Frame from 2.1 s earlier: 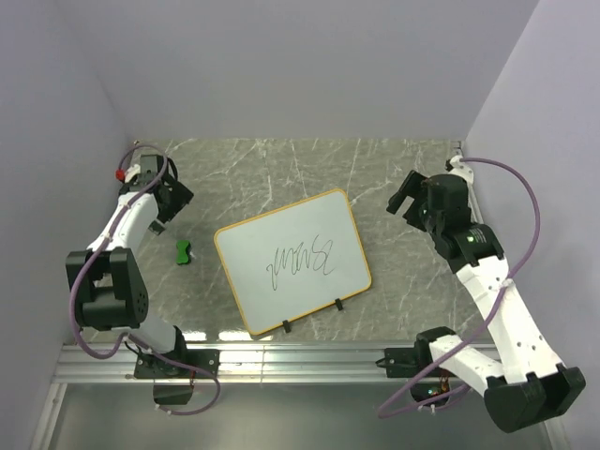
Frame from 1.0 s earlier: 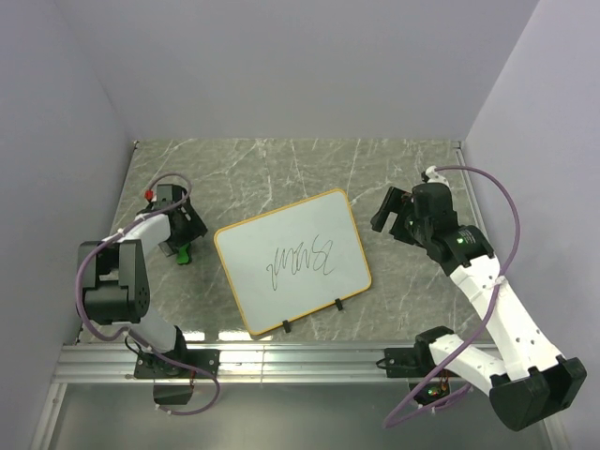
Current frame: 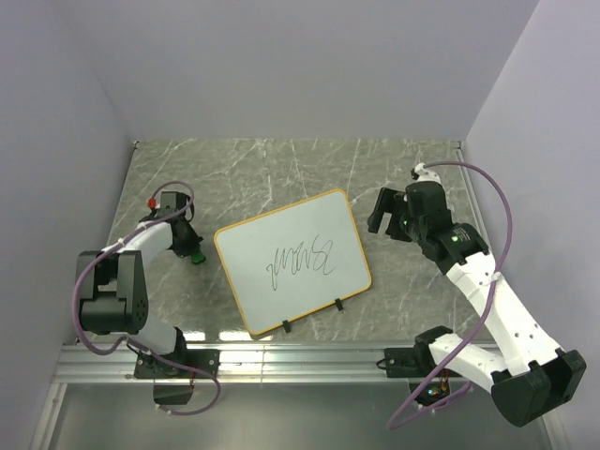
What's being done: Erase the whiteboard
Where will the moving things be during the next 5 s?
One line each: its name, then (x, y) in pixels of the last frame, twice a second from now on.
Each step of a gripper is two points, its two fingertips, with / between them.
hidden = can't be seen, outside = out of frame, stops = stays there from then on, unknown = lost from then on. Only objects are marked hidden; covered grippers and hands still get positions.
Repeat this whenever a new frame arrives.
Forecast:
yellow-framed whiteboard: (293, 261) (293, 261) (293, 261) (288, 260) (278, 263) (276, 261) (275, 256) (274, 256) (277, 262) (273, 267) (269, 258)
green eraser: (194, 252) (188, 217) (192, 214) (244, 229) (299, 251) (310, 261) (261, 260) (255, 263) (307, 274) (315, 285) (297, 287)
robot's left gripper: (194, 251)/(195, 250) (187, 214)/(188, 214) (191, 212)/(191, 211) (247, 227)/(248, 227) (307, 244)/(308, 244) (315, 258)/(316, 258) (249, 256)/(250, 256) (243, 256)/(244, 256) (308, 271)/(309, 271) (315, 283)/(316, 283) (308, 286)/(309, 286)
robot's right gripper: (370, 220)/(403, 227) (337, 197)/(361, 200) (337, 201)/(350, 206) (338, 207)/(342, 209) (336, 222)/(338, 223) (338, 225)/(340, 225) (339, 225)/(340, 225) (340, 224)/(341, 225) (337, 225)/(338, 225) (319, 240)/(325, 243) (316, 243)/(317, 243)

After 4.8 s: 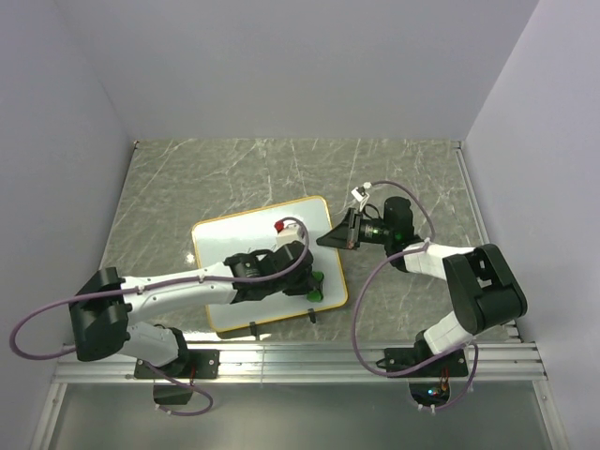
yellow-framed whiteboard: (269, 263) (269, 251) (271, 242) (278, 233) (280, 230) (279, 227) (280, 225) (279, 223) stops
green eraser: (315, 286) (269, 288) (246, 287) (273, 260) (295, 226) (288, 211) (277, 210) (277, 214) (283, 215) (275, 197) (251, 206)
robot's left gripper: (313, 284)/(314, 284) (282, 284)/(282, 283) (241, 282)/(242, 281) (271, 257)/(272, 257) (305, 218)/(306, 218) (260, 208)/(260, 208) (246, 215)/(246, 214) (313, 230)/(313, 230) (266, 207)/(266, 206) (261, 194)/(262, 193) (267, 200)/(267, 200)

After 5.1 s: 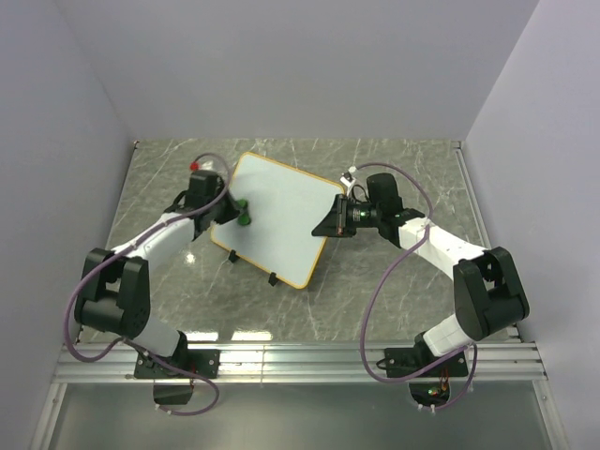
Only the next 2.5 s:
green eraser: (243, 212) (229, 229) (219, 213) (184, 242) (182, 255) (182, 260)
robot's left gripper: (243, 212)/(244, 212) (229, 230)/(230, 229) (218, 211)/(219, 211) (179, 240)/(183, 237) (165, 260)/(192, 241) (155, 188)/(184, 166)
robot's right gripper: (313, 233)/(314, 234) (313, 231)/(314, 232) (308, 238)/(327, 242) (335, 226)/(362, 230) (350, 218)/(378, 220) (371, 160)/(399, 160)

